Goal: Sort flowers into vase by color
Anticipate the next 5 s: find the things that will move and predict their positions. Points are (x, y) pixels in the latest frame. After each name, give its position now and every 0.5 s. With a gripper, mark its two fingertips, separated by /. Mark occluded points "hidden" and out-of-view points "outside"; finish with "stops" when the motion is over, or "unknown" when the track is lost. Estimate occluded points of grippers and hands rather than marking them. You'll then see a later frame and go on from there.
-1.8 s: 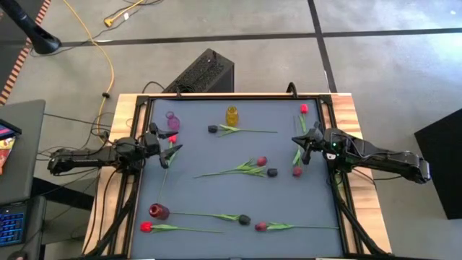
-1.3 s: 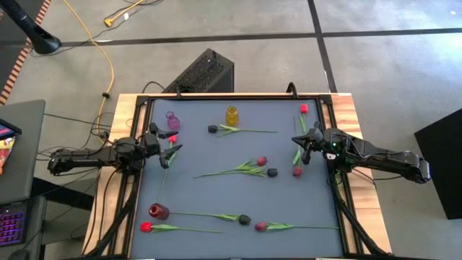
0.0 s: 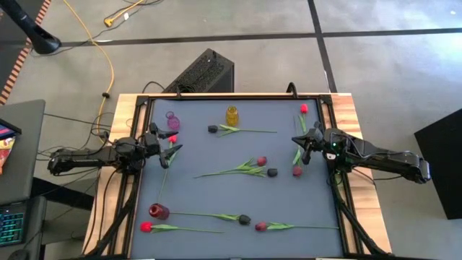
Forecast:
maroon tulip: (297, 155) (297, 155) (297, 155) (297, 155) (297, 155) (297, 155) (297, 155) (297, 155) (294, 153) (274, 147) (254, 131)
robot's left gripper: (178, 134)/(182, 146) (176, 129)/(180, 139) (174, 126)/(178, 137) (187, 126)/(191, 140) (198, 131)/(202, 143) stops
robot's right gripper: (292, 140)/(292, 139) (291, 137)/(291, 136) (295, 116)/(296, 115) (275, 124)/(276, 122) (267, 138)/(267, 129) (297, 141)/(293, 133) (302, 142)/(295, 136) (307, 147)/(300, 142) (303, 149)/(298, 146) (292, 147)/(291, 147) (253, 135)/(253, 135)

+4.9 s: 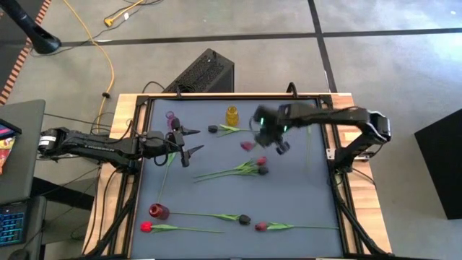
maroon tulip: (258, 142) (240, 95) (240, 79) (237, 82) (237, 85) (237, 88) (243, 87) stops
robot's left gripper: (200, 132)/(204, 145) (200, 133)/(203, 145) (200, 133)/(203, 145) (200, 133)/(203, 145) (200, 133)/(203, 145) (200, 133)/(203, 146) (200, 133)/(203, 146) (200, 134)/(203, 147) (199, 133)/(202, 146) (211, 148)/(211, 161) (228, 158)/(227, 170)
robot's right gripper: (262, 139)/(261, 138) (233, 101)/(233, 100) (235, 88)/(235, 88) (233, 92)/(233, 91) (231, 100)/(232, 97) (237, 108)/(238, 100) (253, 113)/(256, 104) (269, 127)/(273, 119) (262, 136)/(265, 127) (253, 156)/(254, 146) (254, 166)/(256, 156)

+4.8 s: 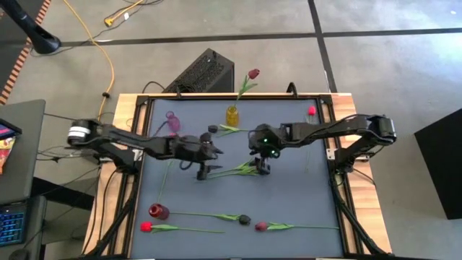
maroon tulip: (242, 167) (242, 167) (242, 167) (242, 167) (242, 160) (246, 141) (251, 130) (254, 127) (255, 126) (256, 126) (256, 123)
robot's left gripper: (223, 154)/(222, 167) (231, 160)/(230, 172) (228, 163)/(227, 173) (224, 165)/(224, 171) (224, 166)/(224, 166) (226, 142)/(226, 142) (237, 136)/(237, 136) (239, 136)/(239, 136) (239, 135)/(239, 135) (239, 134)/(239, 134) (239, 131)/(238, 135)
robot's right gripper: (249, 165)/(251, 155) (259, 163)/(261, 152) (259, 160)/(262, 149) (258, 158)/(261, 147) (258, 157)/(260, 146) (254, 154)/(254, 141) (260, 159)/(260, 145) (249, 143)/(250, 130) (239, 140)/(238, 127) (239, 135)/(239, 129) (239, 130)/(239, 130)

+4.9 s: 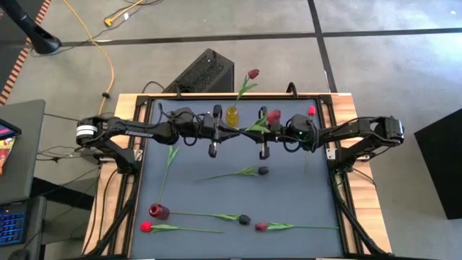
maroon tulip: (256, 126) (253, 108) (243, 87) (242, 86) (241, 86) (239, 91) (239, 95) (239, 100) (245, 101) stops
robot's left gripper: (239, 132)/(239, 134) (222, 121)/(223, 131) (214, 133)/(214, 144) (200, 128)/(201, 136) (201, 132)/(202, 140) (201, 133)/(202, 142) (201, 133)/(202, 142) (201, 134)/(202, 142) (201, 135)/(202, 143) stops
robot's right gripper: (239, 131)/(239, 131) (240, 112)/(240, 111) (235, 96)/(235, 95) (236, 92)/(236, 92) (233, 95)/(233, 94) (234, 96)/(234, 96) (234, 98)/(235, 97) (235, 106)/(238, 100) (245, 125)/(249, 117) (262, 158)/(265, 149) (283, 192)/(287, 181)

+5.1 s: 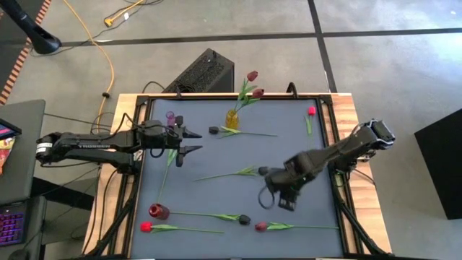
maroon tulip: (284, 227) (284, 227) (284, 227) (283, 222) (274, 192) (237, 157) (238, 108) (234, 99) (232, 99) (232, 100) (232, 105)
robot's left gripper: (202, 138)/(202, 146) (202, 140)/(202, 149) (202, 139)/(202, 148) (202, 138)/(202, 147) (202, 138)/(202, 146) (210, 138)/(210, 147) (210, 134)/(211, 143) (208, 129)/(210, 138) stops
robot's right gripper: (287, 198)/(290, 187) (300, 229)/(301, 217) (296, 233)/(297, 221) (296, 228)/(296, 227) (285, 195)/(285, 195) (235, 156)/(235, 156) (231, 104)/(231, 104) (229, 99)/(229, 99) (229, 100)/(229, 100) (230, 102)/(232, 99) (229, 105)/(235, 99)

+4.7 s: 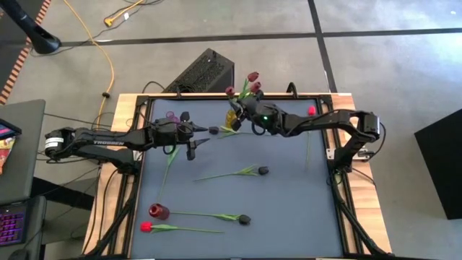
maroon tulip: (232, 101) (233, 108) (232, 113) stops
robot's left gripper: (208, 130)/(209, 139) (208, 131)/(209, 139) (208, 132)/(210, 140) (208, 132)/(210, 140) (208, 132)/(210, 140) (209, 135)/(210, 144) (218, 154)/(216, 163) (237, 167)/(236, 175) (237, 168)/(237, 175) (232, 169)/(232, 176) (232, 174)/(232, 174)
robot's right gripper: (230, 103)/(233, 99) (230, 108)/(238, 100) (236, 113)/(242, 105) (242, 118)/(248, 109) (257, 123)/(263, 115) (263, 135)/(269, 126) (260, 154)/(264, 144) (260, 158)/(263, 147) (262, 162)/(264, 151) (262, 157)/(264, 146) (262, 157)/(264, 146)

